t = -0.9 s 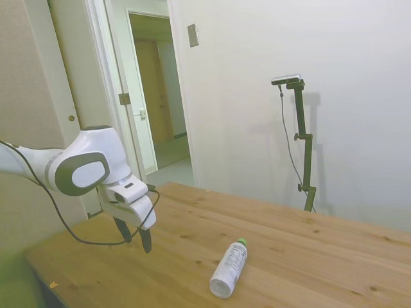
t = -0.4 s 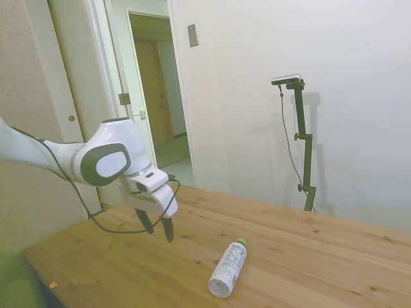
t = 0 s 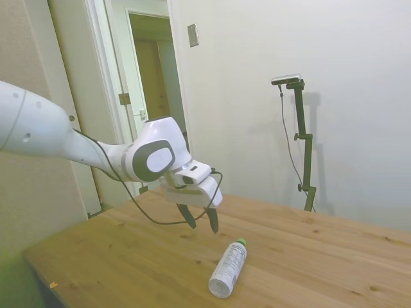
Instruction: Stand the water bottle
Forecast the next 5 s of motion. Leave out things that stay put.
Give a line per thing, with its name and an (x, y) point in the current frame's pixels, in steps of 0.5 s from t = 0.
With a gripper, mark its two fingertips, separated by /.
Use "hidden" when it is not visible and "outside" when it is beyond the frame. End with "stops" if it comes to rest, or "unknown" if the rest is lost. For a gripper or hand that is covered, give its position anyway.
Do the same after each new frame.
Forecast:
white water bottle with green cap: (228, 268) (228, 268) (228, 268) (228, 268) (223, 268) (218, 245) (216, 218) (226, 203) (236, 195) (236, 194) (232, 196)
gripper: (220, 231)/(200, 226) (248, 239)/(226, 235) (255, 250)/(233, 245) (253, 252)/(235, 248) (248, 252)/(239, 249) (239, 232)/(235, 229) (232, 186)/(228, 184) (237, 171)/(233, 170) (243, 172)/(240, 170) (239, 172)/(236, 170) (236, 173)/(232, 170)

